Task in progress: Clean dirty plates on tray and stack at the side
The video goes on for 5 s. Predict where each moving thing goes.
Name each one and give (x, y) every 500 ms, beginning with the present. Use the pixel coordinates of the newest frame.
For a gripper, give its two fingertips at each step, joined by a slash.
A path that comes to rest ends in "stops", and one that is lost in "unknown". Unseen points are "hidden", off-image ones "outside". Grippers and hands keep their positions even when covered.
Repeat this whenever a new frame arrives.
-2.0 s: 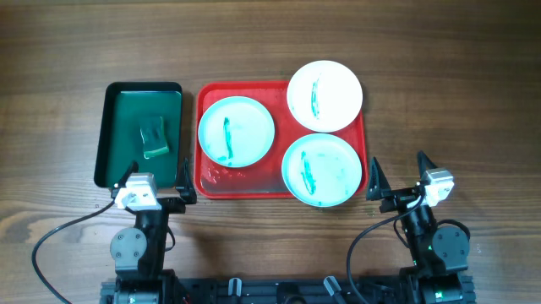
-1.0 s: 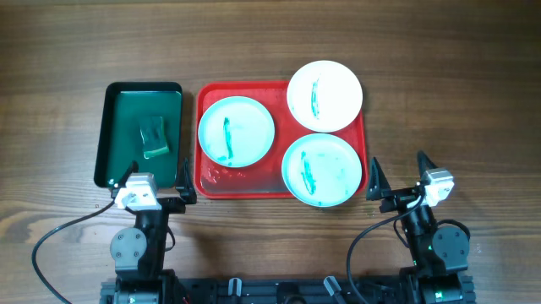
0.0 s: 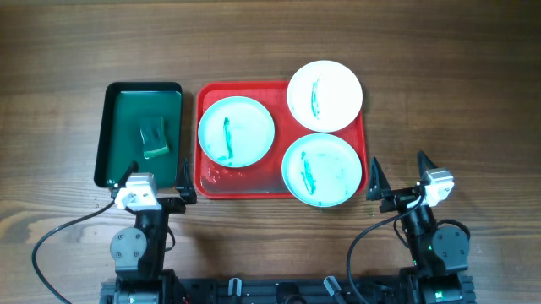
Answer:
green sponge: (154, 137) (154, 137) (154, 137) (154, 137) (154, 137) (154, 137) (154, 137) (154, 137) (155, 136) (170, 118) (197, 118)
robot's left gripper: (137, 161)/(182, 159) (137, 161)/(182, 159) (137, 161)/(182, 159) (137, 149)/(180, 144) (119, 110)/(167, 94) (103, 108)/(148, 86) (113, 119)/(153, 99) (136, 129)/(157, 118) (149, 136)/(157, 132) (156, 125)/(156, 125) (209, 124)/(209, 124)
robot's right gripper: (374, 158)/(417, 152) (374, 158)/(417, 152) (374, 158)/(417, 152) (380, 144)/(426, 136) (353, 105)/(395, 98) (280, 102)/(297, 102) (265, 124)/(274, 124) (268, 128)/(269, 128) stops

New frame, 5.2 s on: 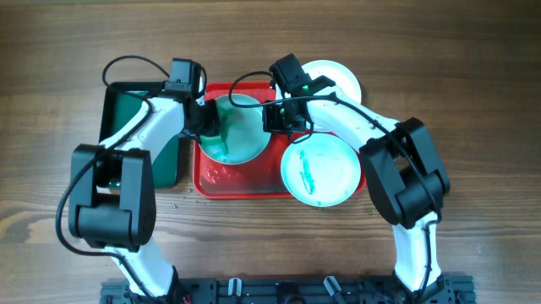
green sponge: (211, 123) (239, 129) (237, 133) (241, 135) (249, 135) (241, 127) (235, 116) (243, 112) (216, 102) (194, 98) (188, 99)
mint green plate: (234, 129) (238, 130) (241, 133) (241, 133) (240, 133) (238, 131) (236, 128) (235, 125) (231, 126) (253, 118) (270, 103)
robot's left gripper: (212, 124)/(212, 124) (245, 123)/(245, 123) (229, 143)/(229, 143) (245, 115)/(245, 115) (232, 139)/(232, 139) (245, 111)/(245, 111) (238, 139)/(238, 139) (224, 108)/(224, 108) (216, 119)/(216, 119) (184, 90)/(184, 90) (185, 95)/(185, 95)
robot's right gripper: (268, 128)/(268, 128) (270, 126)/(271, 126) (271, 126)/(271, 126) (274, 122)/(274, 122) (272, 123)/(273, 123) (272, 122)/(273, 122) (271, 123)/(272, 123) (271, 123)/(271, 123) (266, 127)/(266, 128) (292, 115)/(292, 115) (303, 98)/(303, 98)

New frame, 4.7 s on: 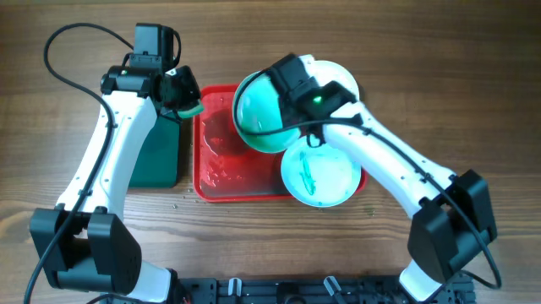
mint green plate: (268, 112) (272, 96) (272, 90) (269, 98) (276, 101) (293, 99) (348, 113) (404, 127) stops
robot's left gripper: (184, 93)/(184, 93) (185, 95)/(185, 95) (185, 95)/(185, 95) (185, 95)/(185, 95) (185, 95)/(185, 95) (185, 95)/(185, 95) (185, 95)/(185, 95) (185, 95)/(185, 95) (187, 96)/(187, 96) (194, 97)/(194, 97) (194, 97)/(194, 97)
robot's right gripper: (305, 104)/(305, 104) (301, 94)/(301, 94) (298, 90)/(298, 90) (301, 92)/(301, 92) (314, 90)/(315, 90) (309, 96)/(309, 96) (454, 93)/(455, 93) (434, 146)/(438, 150) (425, 128)/(436, 136) (359, 141)/(374, 144) (353, 163)/(365, 164)

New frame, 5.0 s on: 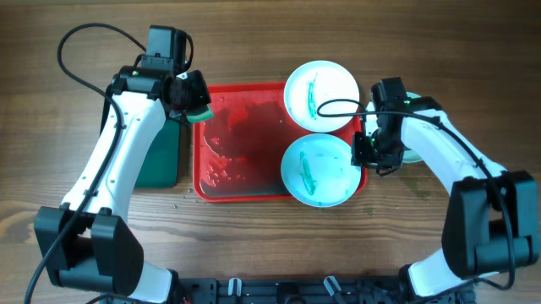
green sponge: (197, 102) (197, 102) (197, 102) (204, 117) (215, 133) (226, 146) (232, 155) (238, 163) (223, 133) (245, 136) (221, 141)
light blue plate: (321, 170) (284, 162) (247, 154) (237, 147) (236, 147) (235, 153) (235, 153) (236, 153) (233, 147) (234, 147) (234, 152)
robot's left gripper: (194, 97)/(194, 97) (194, 97)/(194, 97) (194, 98)/(194, 98) (195, 107)/(195, 107) (227, 130)/(227, 130) (240, 158)/(240, 158) (214, 128)/(214, 128) (239, 164)/(239, 164) (216, 121)/(216, 121) (257, 146)/(257, 146) (208, 138)/(208, 138)
robot's right gripper: (353, 163)/(365, 164) (337, 169)/(338, 169) (279, 150)/(280, 151) (272, 147)/(273, 147) (271, 149)/(271, 149) (271, 152)/(272, 152) (270, 148)/(271, 148) stops

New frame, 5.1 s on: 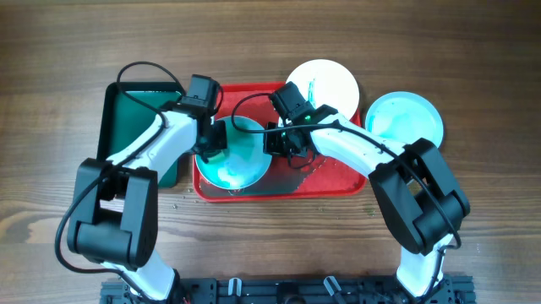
green sponge: (214, 142) (221, 129) (207, 117) (200, 114) (206, 117) (207, 115) stops
light blue plate: (234, 153) (233, 145) (232, 145) (266, 129) (298, 108) (299, 102) (293, 116) (317, 127) (405, 99) (404, 119) (404, 127)
robot's left gripper: (213, 146)/(213, 146) (238, 133)/(238, 133) (198, 106)/(198, 106) (194, 109)/(194, 109) (205, 115)/(205, 115) (206, 112)/(206, 112) (206, 112)/(206, 112) (209, 115)/(209, 115) stops
robot's right gripper: (269, 148)/(270, 148) (269, 148)/(269, 148) (267, 146)/(269, 147) (299, 127)/(299, 127) (326, 107)/(326, 107) (323, 106)/(323, 106) (322, 110)/(323, 110) (353, 113)/(353, 113) (449, 119)/(449, 119) (437, 137)/(443, 141) (360, 89)/(375, 93)

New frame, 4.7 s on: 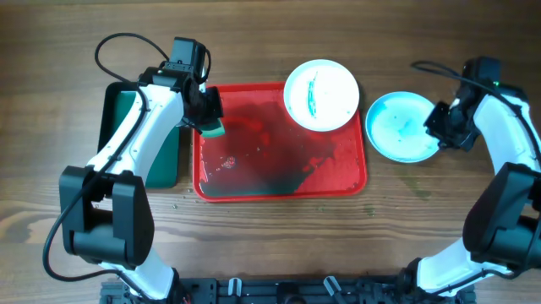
green sponge: (211, 117) (211, 117) (211, 117) (211, 117) (211, 117) (211, 116) (218, 120) (241, 136) (232, 128) (237, 119) (240, 133)
white plate: (321, 95) (309, 104) (296, 112) (285, 121) (275, 130) (255, 136) (241, 137) (240, 136) (239, 131) (241, 130) (242, 137)
robot's left gripper: (210, 115)/(210, 115) (210, 115)/(210, 115) (210, 115)/(210, 115) (210, 115)/(210, 115) (210, 115)/(210, 115) (210, 115)/(210, 115) (217, 120)/(217, 120) (259, 148)/(259, 148) (213, 129)/(213, 129) (249, 120)/(249, 120) (220, 120)/(220, 120)
robot's right gripper: (430, 132)/(439, 137) (342, 102)/(357, 106) (331, 126)/(332, 126) (302, 122)/(319, 118) (309, 127)/(309, 127) (291, 127)/(291, 127) (277, 139)/(277, 139) stops

